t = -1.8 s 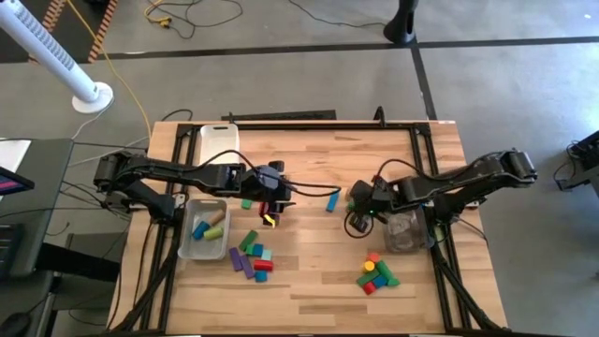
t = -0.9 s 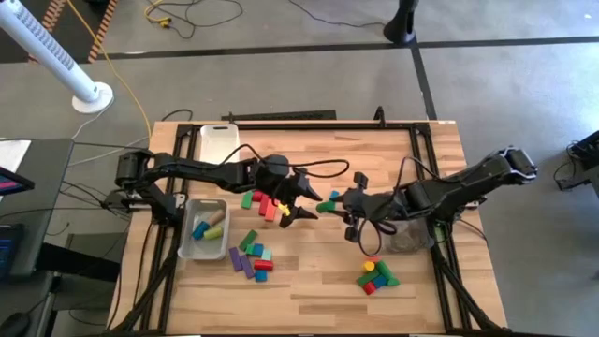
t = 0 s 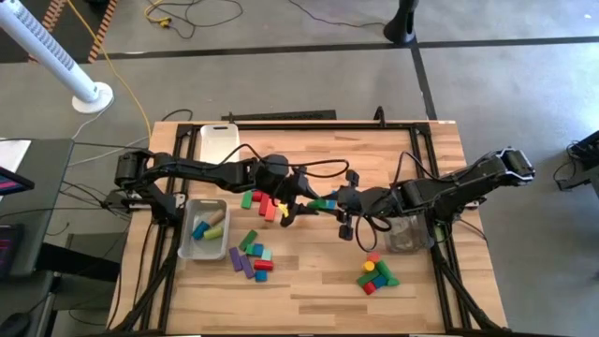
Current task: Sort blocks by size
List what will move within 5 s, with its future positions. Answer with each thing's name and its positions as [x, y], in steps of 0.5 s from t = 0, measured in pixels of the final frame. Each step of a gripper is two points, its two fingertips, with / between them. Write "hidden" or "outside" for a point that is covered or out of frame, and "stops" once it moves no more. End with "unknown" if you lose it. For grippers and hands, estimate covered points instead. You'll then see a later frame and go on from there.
green cylinder block: [316, 205] [314, 205] [282, 199] [235, 200] [221, 218] hidden hidden hidden hidden [216, 225] [216, 225]
lime cylinder block: [213, 233] [213, 233] [213, 233] [213, 233] [213, 233] [212, 241] [210, 248] hidden hidden [212, 238] [212, 238]
robot's left gripper: [321, 200]/[319, 211] [317, 205]/[315, 212] [278, 196]/[277, 204] [228, 198]/[229, 206] [216, 217]/[217, 224] [212, 220]/[215, 230] [217, 220]/[219, 231] [217, 220]/[219, 231] [222, 217]/[223, 229] [248, 204]/[248, 217] [277, 195]/[277, 209]
robot's right gripper: [319, 209]/[321, 199] [319, 211]/[322, 198] [334, 204]/[340, 188] [346, 193]/[353, 180] [347, 193]/[354, 180] [347, 193]/[354, 180] [347, 196]/[353, 183] [346, 196]/[351, 186] [346, 199]/[349, 191] [331, 204]/[334, 195] [308, 217]/[308, 206]

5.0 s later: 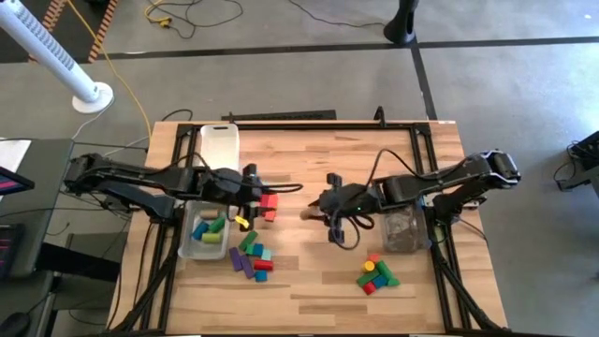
plain wooden cylinder block: [310, 213] [307, 216] [302, 219] [299, 216] [298, 213] [267, 220] hidden hidden hidden hidden hidden
robot's left gripper: [277, 195]/[277, 209] [298, 205]/[295, 221] [308, 212]/[303, 228] [306, 210]/[302, 225] [304, 214]/[302, 222] [272, 216]/[270, 223] [234, 220]/[234, 228] [216, 222]/[217, 229] [216, 222]/[218, 230] stops
robot's right gripper: [308, 217]/[308, 206] [306, 222]/[305, 210] [302, 224]/[302, 213] [298, 220]/[298, 208] [298, 220]/[298, 207] [308, 229]/[308, 213] [331, 250]/[328, 234] [352, 258]/[349, 242] [364, 272]/[360, 256] [365, 277]/[360, 259] [369, 272]/[365, 256]

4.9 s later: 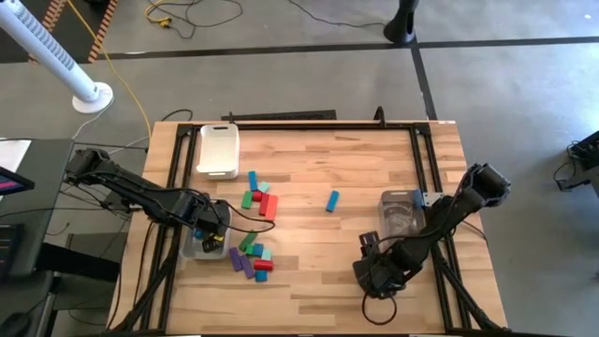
yellow cylinder block: hidden hidden hidden hidden [309, 246] [290, 231] [287, 223] [286, 222] [279, 222] [255, 217] [233, 210]
robot's left gripper: [215, 218]/[219, 234] [215, 218]/[219, 234] [217, 217]/[220, 234] [233, 213]/[234, 230] [268, 211]/[266, 231] [280, 216]/[277, 234] [291, 214]/[288, 232] [294, 220]/[291, 231] [289, 223]/[287, 230] [256, 216]/[256, 223] [217, 209]/[219, 215]
robot's right gripper: [368, 274]/[363, 257] [368, 269]/[364, 254] [368, 267]/[365, 257] [350, 264]/[348, 254] [307, 250]/[304, 240] [294, 231]/[292, 221] [293, 228]/[291, 218] [293, 228]/[291, 217] [294, 227]/[292, 214] [311, 225]/[310, 210] [340, 232]/[338, 218]

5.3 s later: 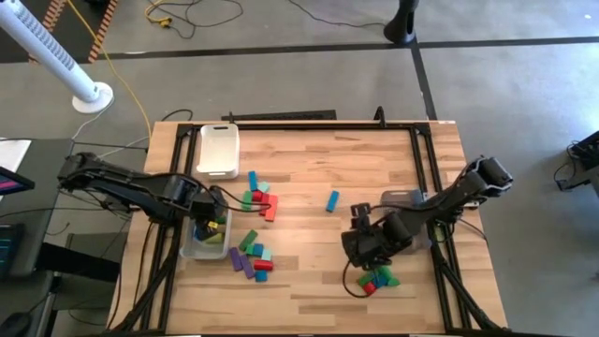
green cylinder block: [215, 220] hidden hidden hidden [215, 235] [215, 233] [215, 232] [215, 232] [215, 232] [215, 232] hidden
plain wooden cylinder block: [216, 228] [216, 228] [216, 228] [215, 239] stops
lime cylinder block: [213, 238] [213, 238] [213, 238] [212, 248] stops
robot's left gripper: [209, 212]/[211, 219] [206, 214]/[209, 221] [208, 211]/[211, 219] [209, 208]/[213, 220] [221, 196]/[224, 210] [225, 196]/[228, 210] [228, 196]/[231, 210] [228, 196]/[231, 210] [228, 196]/[231, 210] [233, 194]/[235, 208] [253, 206]/[251, 222]
robot's right gripper: [354, 242]/[352, 228] [370, 254]/[370, 238] [377, 259]/[378, 242] [379, 266]/[383, 250] [387, 282]/[395, 269] [377, 273]/[388, 263] [382, 273]/[393, 264] [381, 276]/[389, 269] [382, 276]/[389, 269] [381, 280]/[388, 273] [369, 278]/[375, 269]

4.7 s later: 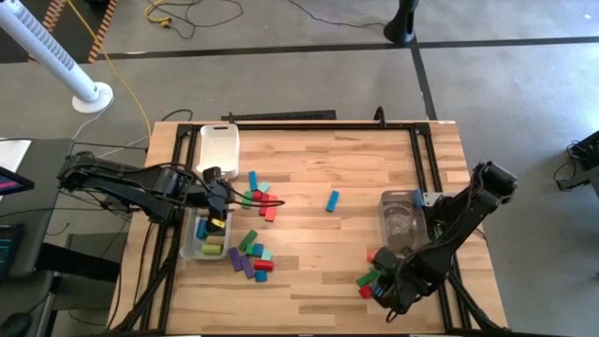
green cylinder block: hidden hidden hidden [304, 251] [300, 251] [298, 251] [280, 244] [253, 233] hidden hidden hidden
robot's left gripper: [233, 194]/[234, 209] [266, 215]/[262, 231] [300, 235]/[293, 250] [306, 241]/[298, 256] [303, 246]/[295, 260] [301, 249]/[297, 256] [289, 241]/[284, 248] [236, 227]/[234, 236] [208, 220]/[207, 228] [204, 221]/[203, 229] [207, 215]/[207, 228]
robot's right gripper: [379, 282]/[385, 274] [362, 274]/[366, 265] [320, 262]/[323, 252] [306, 260]/[307, 250] [300, 259]/[301, 250] [299, 260]/[300, 250] [303, 263]/[304, 248] [335, 270]/[334, 255] [347, 265]/[347, 249] [356, 260]/[356, 245] [366, 262]/[367, 247]

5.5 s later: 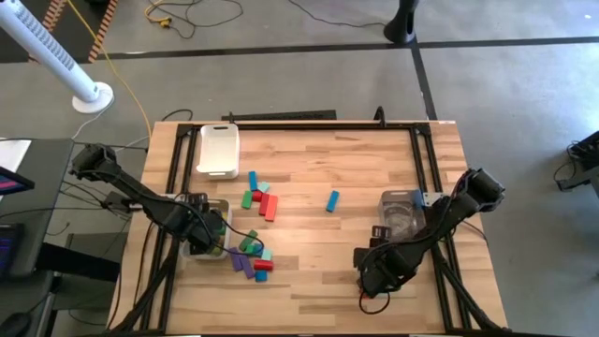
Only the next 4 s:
orange cylinder block: hidden hidden hidden hidden hidden [317, 252] [294, 254] [285, 252] [282, 253]
robot's left gripper: [209, 213]/[209, 231] [210, 214]/[211, 232] [212, 215]/[212, 233] [216, 217]/[216, 235] [245, 218]/[243, 237] [275, 224]/[272, 245] [286, 235]/[279, 253] [289, 246]/[281, 263] [289, 248]/[281, 263]
robot's right gripper: [369, 262]/[371, 247] [371, 262]/[374, 248] [369, 263]/[372, 250] [370, 261]/[373, 251] [351, 260]/[354, 250] [313, 256]/[313, 245] [293, 258]/[292, 247] [284, 257]/[283, 245] [280, 256]/[278, 244]

